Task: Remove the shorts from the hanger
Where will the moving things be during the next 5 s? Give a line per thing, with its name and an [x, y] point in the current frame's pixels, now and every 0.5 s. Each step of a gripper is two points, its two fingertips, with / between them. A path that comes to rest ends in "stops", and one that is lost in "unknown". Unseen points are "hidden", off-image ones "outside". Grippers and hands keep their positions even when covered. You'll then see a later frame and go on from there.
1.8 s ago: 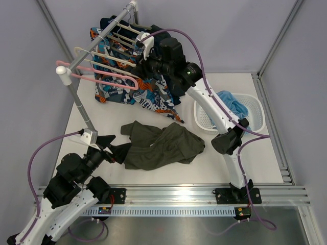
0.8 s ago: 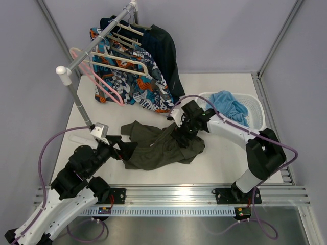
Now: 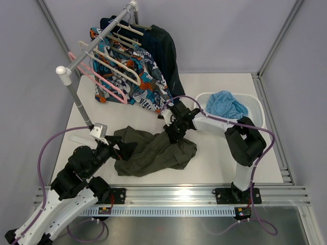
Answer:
olive green shorts: [154, 152] [162, 133] [214, 70] [237, 81] [234, 96] [226, 104] [226, 107] stops
grey hanger: [119, 50] [119, 50] [119, 50] [119, 50] [119, 50] [119, 50] [119, 50] [119, 50] [119, 50] [120, 47] [121, 44]
robot's left gripper: [121, 137]/[137, 142] [120, 137]/[135, 142] [120, 136]/[135, 142] [120, 135]/[135, 141] [121, 134]/[137, 141] [124, 132]/[140, 139] [126, 132]/[142, 139] [127, 131]/[143, 138] [125, 132]/[140, 138] stops
robot's right gripper: [171, 143]/[173, 141] [178, 112]/[178, 112] [232, 35]/[232, 35] [261, 29]/[261, 29] [248, 64]/[248, 64] [230, 120]/[230, 120] [224, 122]/[230, 120] [181, 77]/[189, 65] [137, 64]/[148, 54] [135, 56]/[143, 49] [138, 57]/[138, 57]

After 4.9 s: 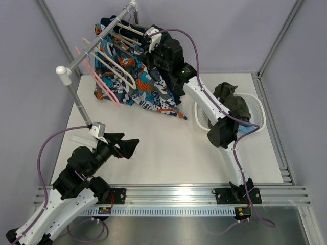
blue and orange patterned shorts: [133, 78] [134, 75] [148, 83] [162, 114] [166, 130] [164, 135] [162, 137] [158, 142] [156, 144] [160, 140] [161, 141]
grey hanger: [122, 44] [121, 42] [135, 48] [163, 112] [171, 140] [168, 147] [165, 148] [154, 151] [147, 151] [154, 141] [160, 127]
robot's left gripper: [124, 133]/[138, 139] [124, 133]/[138, 139] [123, 133]/[138, 139] [129, 129]/[145, 138] [147, 134]/[156, 145] [157, 133]/[164, 146] [165, 142]/[165, 142] [151, 146]/[152, 147] [145, 148]/[145, 149] [140, 148]/[140, 149] [155, 126]/[155, 126]
robot's right gripper: [138, 57]/[138, 57] [136, 53]/[136, 53] [153, 59]/[153, 59] [182, 110]/[182, 110] [194, 141]/[194, 141] [190, 143]/[190, 143] [188, 141]/[188, 141] [193, 133]/[192, 127] [192, 125]/[192, 125] [202, 105]/[202, 105] [182, 129]/[182, 129]

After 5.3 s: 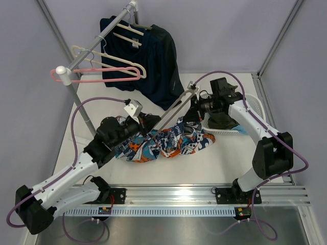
blue and orange patterned shorts: [163, 139] [159, 136] [160, 144] stops
grey hanger: [169, 115] [157, 106] [164, 103] [155, 132] [152, 142] [151, 144] [149, 145] [147, 146] [150, 137] [161, 112] [168, 88]
robot's left gripper: [159, 116]/[160, 117] [149, 107]/[150, 107] [161, 94]/[161, 95] [153, 129]/[153, 130] [154, 137]/[154, 137] [154, 136]/[154, 136] [154, 137]/[154, 138] [152, 139]/[152, 140] [150, 137]/[150, 138] [134, 119]/[147, 134] [115, 121]/[133, 134]
robot's right gripper: [182, 121]/[182, 121] [189, 105]/[189, 105] [186, 112]/[188, 110] [209, 93]/[211, 78] [183, 126]/[177, 109] [182, 142]/[178, 135] [179, 136]/[175, 126] [177, 136]/[174, 126] [178, 134]/[178, 134] [191, 120]/[191, 120] [195, 95]/[195, 95]

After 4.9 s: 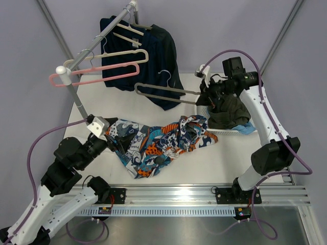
grey hanger: [169, 94] [165, 73] [153, 81] [156, 79] [160, 70] [159, 74] [156, 59] [134, 48] [114, 46] [105, 44] [109, 48]
robot's left gripper: [117, 119]/[135, 132] [108, 130]/[125, 141] [110, 132]/[127, 142] [109, 133]/[126, 143] [109, 133]/[126, 143] [109, 133]/[126, 143] [112, 132]/[128, 142] [113, 132]/[129, 141] [114, 131]/[130, 140] [118, 132]/[133, 141] [117, 132]/[133, 141]
robot's right gripper: [197, 103]/[197, 103] [188, 82]/[188, 82] [181, 91]/[181, 91] [184, 89]/[184, 89] [186, 82]/[186, 82] [186, 84]/[186, 84] [184, 71]/[184, 71] [159, 64]/[159, 64] [139, 65]/[139, 65] [133, 64]/[133, 64] [134, 68]/[135, 66]

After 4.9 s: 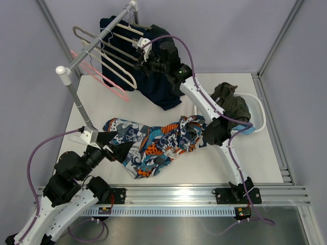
blue and orange patterned shorts: [158, 144] [158, 144] [158, 144] [158, 144] [165, 135] [211, 95] [261, 73] [278, 66] [274, 71] [250, 86] [242, 97]
grey hanger: [108, 47] [114, 52] [115, 53] [117, 53] stops
robot's left gripper: [117, 132]/[133, 141] [118, 132]/[133, 142] [121, 134]/[136, 144] [123, 135]/[138, 145] [124, 135]/[138, 145] [123, 134]/[138, 145] [123, 133]/[138, 144] [127, 132]/[141, 144] [128, 132]/[142, 143] [130, 132]/[144, 143] [133, 132]/[147, 143]
robot's right gripper: [134, 68]/[135, 66] [138, 70]/[147, 56] [180, 122]/[179, 107] [184, 134]/[185, 131] [178, 110]/[178, 110] [251, 27]/[251, 27] [309, 10]/[309, 10] outside outside [259, 36]/[259, 36] [213, 78]/[213, 78]

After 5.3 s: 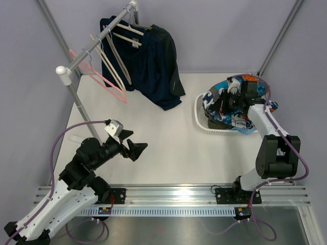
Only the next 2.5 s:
robot's right gripper: [210, 109]/[210, 109] [205, 113]/[212, 113] [216, 89]/[227, 84] [223, 101]/[224, 103] [222, 108]/[224, 109] [233, 85]/[249, 78]

